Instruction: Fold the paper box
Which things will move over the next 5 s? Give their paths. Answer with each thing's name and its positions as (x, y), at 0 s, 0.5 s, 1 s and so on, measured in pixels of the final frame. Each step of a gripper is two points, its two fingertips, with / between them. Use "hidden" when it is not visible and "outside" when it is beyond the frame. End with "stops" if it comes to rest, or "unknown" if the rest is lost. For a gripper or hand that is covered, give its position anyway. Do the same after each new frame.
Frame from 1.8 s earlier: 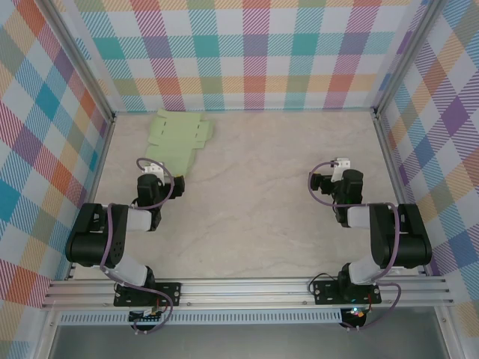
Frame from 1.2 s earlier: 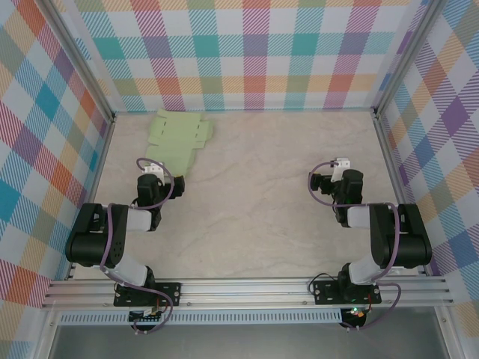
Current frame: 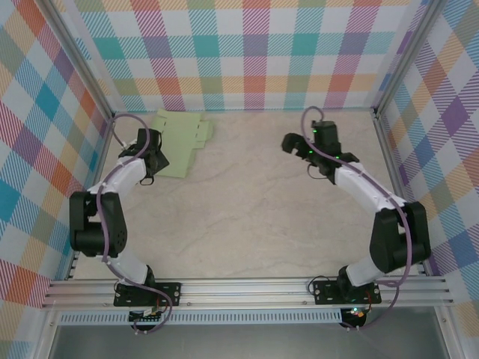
light green paper box: (176, 142) (176, 142) (177, 138) (192, 146) (221, 158) (243, 163) (248, 173) (251, 181) (252, 185) (253, 181) (256, 174)
robot's left gripper: (133, 176)/(156, 163) (135, 164)/(155, 152) (156, 154)/(161, 150) (168, 161)/(168, 161) (205, 175)/(205, 175) (219, 173)/(219, 173) (213, 178)/(229, 169) (193, 173)/(211, 163) (208, 183)/(226, 176) (217, 175)/(217, 175) (220, 163)/(220, 163)
robot's right gripper: (287, 141)/(310, 150) (259, 157)/(281, 163) (261, 156)/(284, 161) (254, 155)/(277, 161) (255, 174)/(270, 178) (256, 182)/(268, 186) (266, 183)/(266, 183) (276, 198)/(277, 198) (277, 194)/(277, 194) (273, 193)/(282, 193) (263, 165)/(275, 166)

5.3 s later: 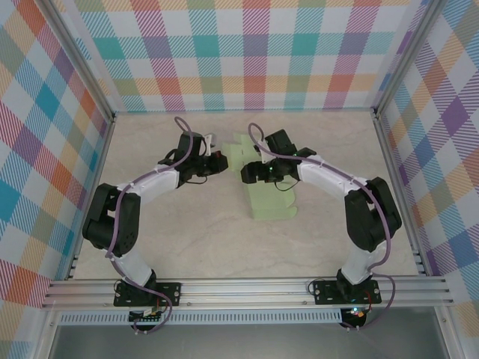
light green paper box: (266, 174) (269, 172) (268, 173) (266, 179) (267, 181) (270, 188) (266, 182) (264, 177) (264, 178) (265, 179) (272, 174)
robot's left gripper: (228, 163)/(228, 163) (231, 160)/(231, 160) (229, 162)/(229, 162) (228, 170)/(228, 170) (229, 171)/(229, 171) (233, 175)/(233, 175) (230, 172)/(230, 172) (228, 169)/(228, 169) (227, 171)/(227, 171) (225, 172)/(228, 172) (219, 170)/(237, 173)
robot's right gripper: (244, 177)/(260, 176) (234, 174)/(253, 170) (247, 173)/(261, 171) (252, 180)/(263, 179) (248, 169)/(261, 170) (248, 134)/(263, 146) (255, 141)/(270, 153) (257, 135)/(269, 152) (253, 139)/(261, 154) (257, 143)/(259, 147) (258, 144)/(260, 145)

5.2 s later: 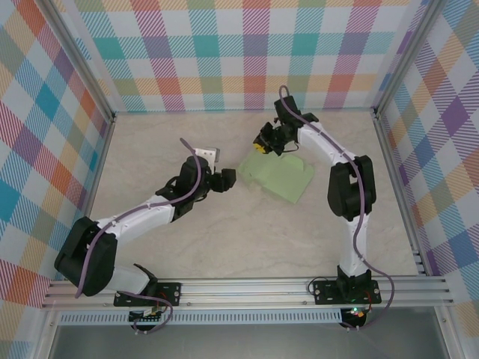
light green paper box: (275, 173) (278, 171) (278, 168) (279, 169) (279, 169) (274, 167) (269, 165) (264, 164) (262, 163) (264, 167) (265, 169)
robot's left gripper: (215, 168)/(232, 171) (213, 185)/(234, 192) (232, 179)/(251, 190) (240, 177)/(253, 185) (247, 177)/(258, 185) (246, 188)/(255, 194) (234, 179)/(244, 184) (217, 182)/(231, 187) (222, 175)/(235, 181) (229, 175)/(238, 179) (233, 178)/(242, 183)
robot's right gripper: (255, 146)/(256, 148) (255, 154)/(255, 155) (257, 154)/(257, 155) (259, 156)/(259, 157) (260, 158)/(260, 158) (261, 157)/(261, 157) (247, 142)/(247, 142) (245, 150)/(245, 150) (245, 150)/(245, 150) (245, 155)/(245, 155) (242, 158)/(242, 158)

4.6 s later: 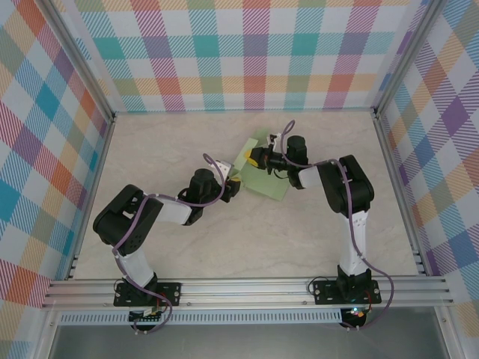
light green paper box: (264, 168) (265, 170) (263, 169) (254, 164) (249, 164) (250, 165) (251, 167) (248, 175) (244, 181) stops
robot's left gripper: (230, 175)/(238, 180) (234, 180)/(243, 185) (234, 182)/(244, 187) (220, 171)/(231, 175) (217, 178)/(227, 182) (222, 178)/(228, 180) (227, 175)/(235, 176) (224, 171)/(232, 172) (216, 170)/(220, 170) (216, 169)/(218, 169) (224, 162)/(225, 162)
robot's right gripper: (245, 156)/(245, 156) (243, 159)/(243, 159) (241, 159)/(241, 159) (231, 142)/(231, 142) (232, 152)/(232, 152) (234, 154)/(234, 154) (236, 153)/(236, 153) (237, 154)/(237, 154) (231, 164)/(232, 168) (243, 160)/(246, 170) (288, 129)/(298, 136)

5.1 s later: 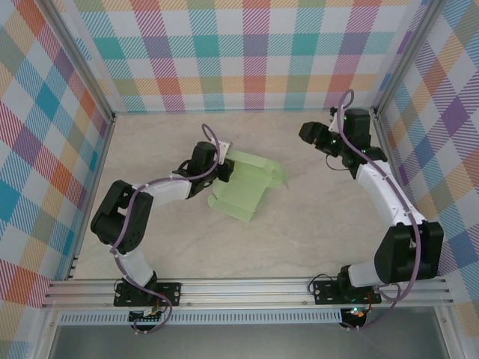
light green paper box: (245, 183) (241, 179) (236, 179) (235, 174) (237, 165) (237, 161) (234, 162) (234, 164) (237, 166) (235, 168) (233, 169)
robot's left gripper: (230, 162)/(231, 162) (234, 158)/(235, 158) (235, 158)/(236, 159) (228, 156)/(229, 156) (227, 152)/(228, 152) (231, 154)/(231, 154) (230, 157)/(231, 157) (229, 159)/(229, 159) stops
robot's right gripper: (299, 131)/(310, 136) (283, 169)/(292, 164) (269, 180)/(275, 169) (278, 178)/(286, 167) (275, 165)/(287, 154) (268, 150)/(279, 138) (254, 158)/(265, 144) (258, 168)/(269, 152) (280, 173)/(288, 157) (271, 153)/(276, 141) (253, 159)/(258, 152)

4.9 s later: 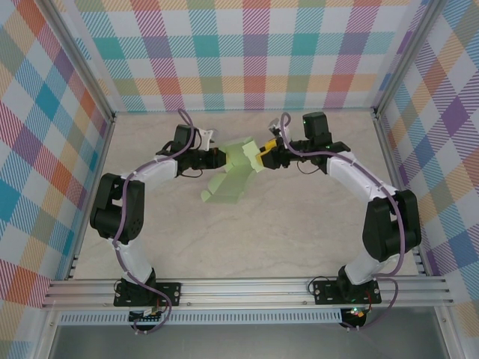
light green paper box: (234, 169) (233, 170) (234, 173) (239, 177) (242, 179) (247, 190) (250, 200) (255, 195) (257, 189) stops
robot's left gripper: (227, 160)/(228, 160) (223, 161)/(224, 161) (222, 161)/(223, 161) (220, 166)/(221, 166) (216, 170)/(226, 167) (194, 159)/(216, 155) (220, 175)/(234, 183) (229, 186)/(236, 191) (228, 180)/(234, 183) stops
robot's right gripper: (256, 158)/(260, 151) (249, 158)/(256, 150) (246, 157)/(256, 148) (250, 155)/(258, 150) (250, 155)/(256, 151) (252, 166)/(256, 160) (244, 179)/(245, 171) (243, 179)/(245, 169) (247, 172)/(251, 160) (251, 173)/(254, 160) (261, 162)/(265, 151)

